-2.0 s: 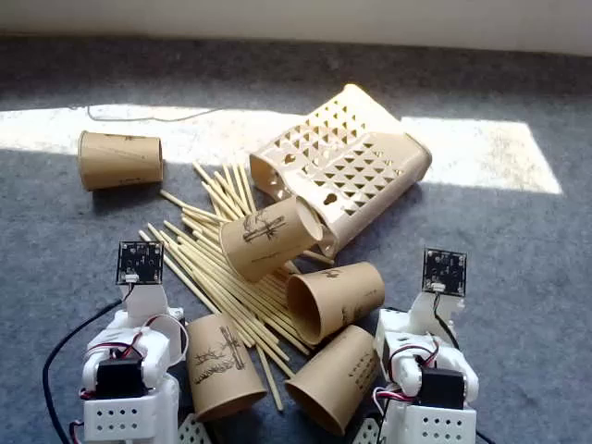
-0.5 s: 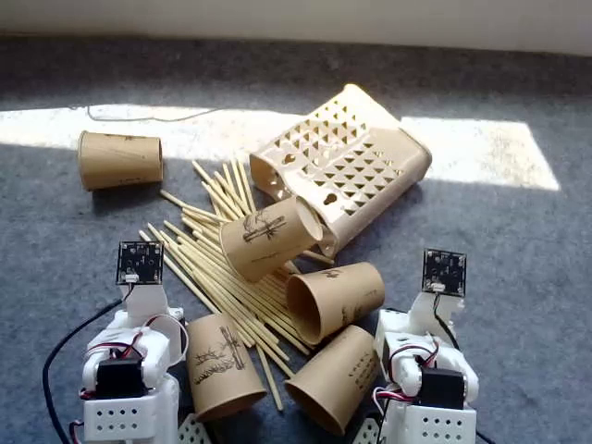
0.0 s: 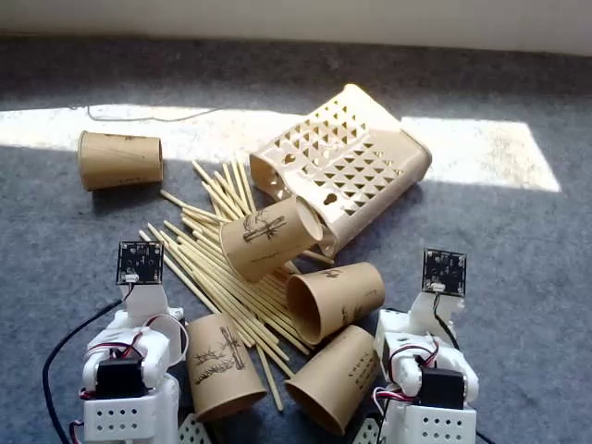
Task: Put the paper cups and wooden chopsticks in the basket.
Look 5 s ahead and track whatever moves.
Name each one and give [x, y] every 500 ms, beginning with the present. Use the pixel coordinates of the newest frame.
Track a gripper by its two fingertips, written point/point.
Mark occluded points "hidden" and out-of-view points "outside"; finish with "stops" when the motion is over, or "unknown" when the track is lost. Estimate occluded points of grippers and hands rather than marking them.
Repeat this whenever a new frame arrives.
brown paper cup: [270, 238] [270, 238] [270, 238] [270, 238] [270, 238] [270, 238] [256, 237] [237, 240] stops
right gripper: [395, 313]/[404, 314] [395, 313]/[404, 314] [402, 309]/[412, 311] [434, 266]/[443, 266] [414, 243]/[434, 240] [363, 228]/[401, 217] [309, 229]/[351, 206] [292, 233]/[331, 207] [305, 230]/[345, 197] [316, 228]/[345, 192] [337, 221]/[361, 187]

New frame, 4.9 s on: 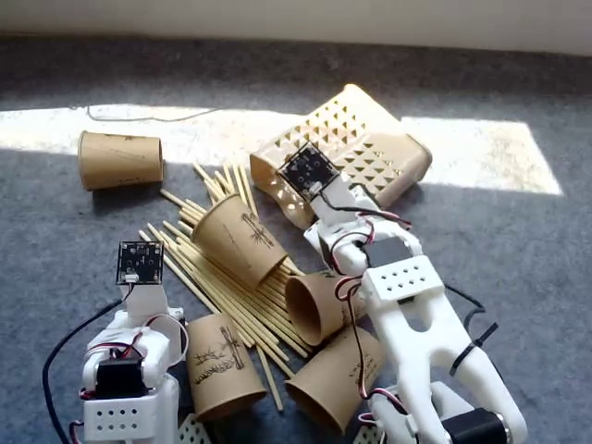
beige perforated plastic basket: [340, 168] [362, 163] [388, 160] [395, 167] [381, 179] [374, 177] [379, 174] [381, 174] [391, 175] [437, 183] [474, 191]
right gripper: [330, 223]/[355, 188] [362, 212]/[386, 186] [389, 205]/[413, 187] [385, 206]/[418, 189] [363, 215]/[406, 192] [360, 219]/[402, 185] [370, 219]/[413, 182] [374, 220]/[417, 180] [403, 194]/[429, 165] [432, 172]/[445, 159] [438, 168]/[451, 164]

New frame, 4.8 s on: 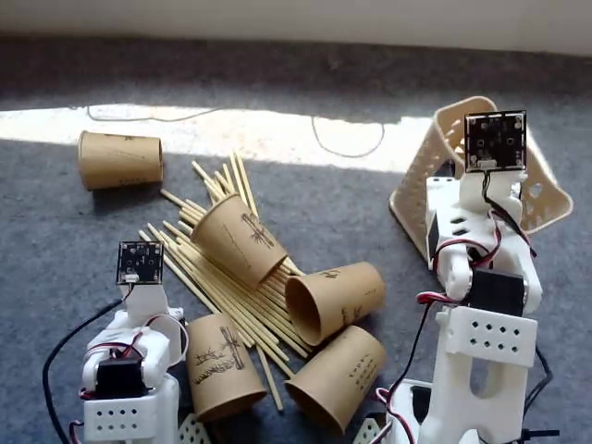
beige perforated plastic basket: [476, 190] [471, 193] [468, 193] [466, 192] [441, 186] [411, 187] [383, 191] [368, 200] [369, 204] stops
right gripper: [444, 167]/[455, 162] [430, 170]/[444, 167] [427, 176]/[441, 171] [427, 183]/[441, 177] [406, 187]/[419, 177] [378, 195]/[388, 183] [354, 205]/[362, 191] [350, 215]/[358, 197] [349, 219]/[360, 195] [344, 218]/[358, 193] [339, 218]/[357, 191]

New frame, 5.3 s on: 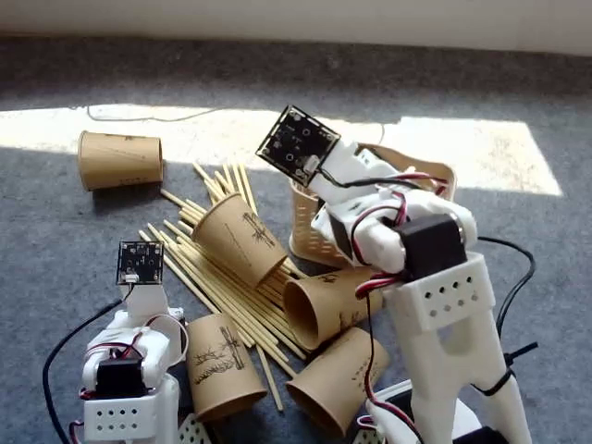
brown paper cup: [331, 305] [331, 305] [331, 305] [331, 306] [330, 311] [326, 319] [319, 320] [303, 309] [300, 293] [297, 277] [300, 262]
brown paper cup: [338, 381] [338, 381] [338, 381] [338, 382] [337, 385] [332, 394] stops
right gripper: [336, 217]/[356, 190] [319, 224]/[349, 194] [310, 271]/[343, 241] [299, 310]/[339, 278] [307, 316]/[339, 289] [314, 320]/[337, 298] [316, 318]/[332, 301] [318, 296]/[331, 285] [319, 274]/[332, 265] [321, 252]/[334, 244] [330, 234]/[343, 225]

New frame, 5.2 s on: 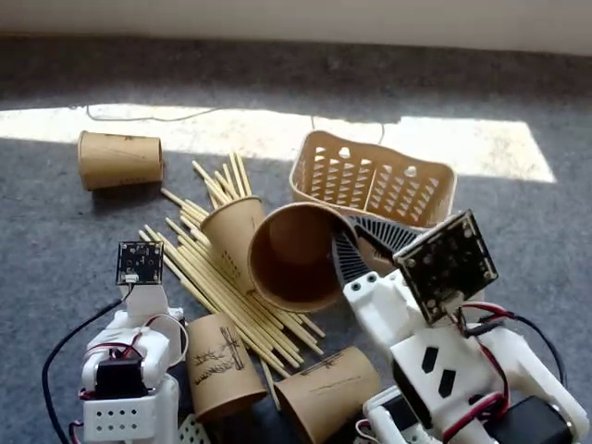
brown paper cup: [303, 256] [363, 189] [391, 181] [413, 177] [410, 185] [408, 191] [406, 200] stops
right gripper: [336, 228]/[349, 217] [404, 173]/[417, 163] [430, 172]/[443, 166] [449, 173]/[462, 172] [441, 184]/[456, 184] [438, 186]/[453, 187] [442, 184]/[461, 188] [439, 203]/[454, 205] [437, 221]/[447, 222] [429, 237]/[437, 237] [416, 256]/[424, 256]

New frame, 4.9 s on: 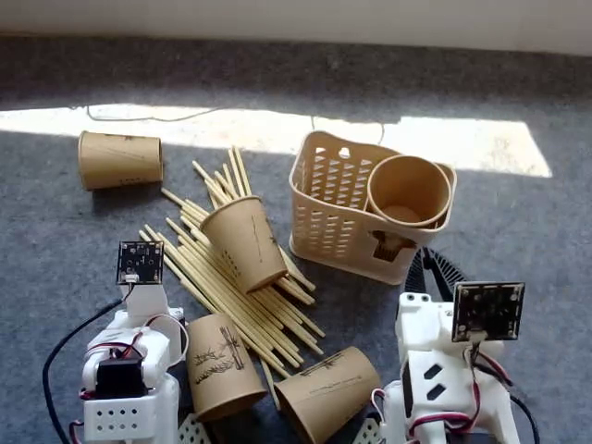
brown paper cup: [120, 160] [120, 160] [120, 160] [120, 160] [120, 160] [120, 160] [120, 160] [124, 158] [128, 157] [140, 154] [151, 150]
left gripper: [158, 321]/[167, 321] [158, 321]/[167, 321] [153, 315]/[163, 315] [126, 288]/[139, 287] [74, 240]/[96, 234] [57, 223]/[105, 211] [49, 185]/[98, 174] [61, 173]/[101, 174] [74, 163]/[105, 177] [100, 161]/[118, 180] [125, 163]/[135, 172]
right gripper: [421, 248]/[428, 248] [405, 277]/[413, 277] [398, 300]/[407, 302] [404, 313]/[414, 314] [408, 313]/[417, 314] [412, 309]/[421, 312] stops

